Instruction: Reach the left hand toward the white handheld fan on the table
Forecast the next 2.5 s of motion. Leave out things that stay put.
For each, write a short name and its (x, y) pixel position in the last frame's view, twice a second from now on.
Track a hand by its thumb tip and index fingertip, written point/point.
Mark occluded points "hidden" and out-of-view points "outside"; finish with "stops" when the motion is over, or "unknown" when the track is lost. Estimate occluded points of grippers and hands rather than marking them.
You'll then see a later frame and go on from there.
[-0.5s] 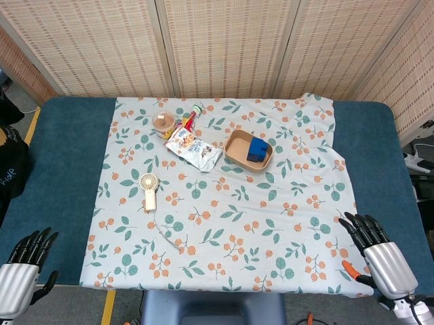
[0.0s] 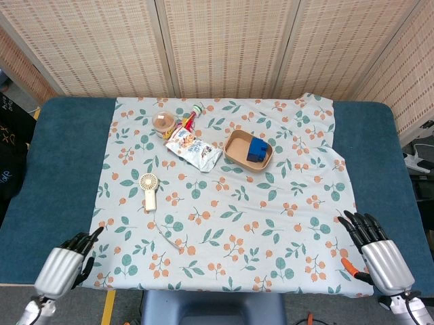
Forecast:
left hand: (92, 258)/(102, 227) (127, 236)/(143, 211) (136, 218)/(151, 195) (134, 214)/(148, 192) stops
right hand: (342, 260)/(339, 217) (342, 257)/(338, 216) (342, 251)/(340, 212) stops

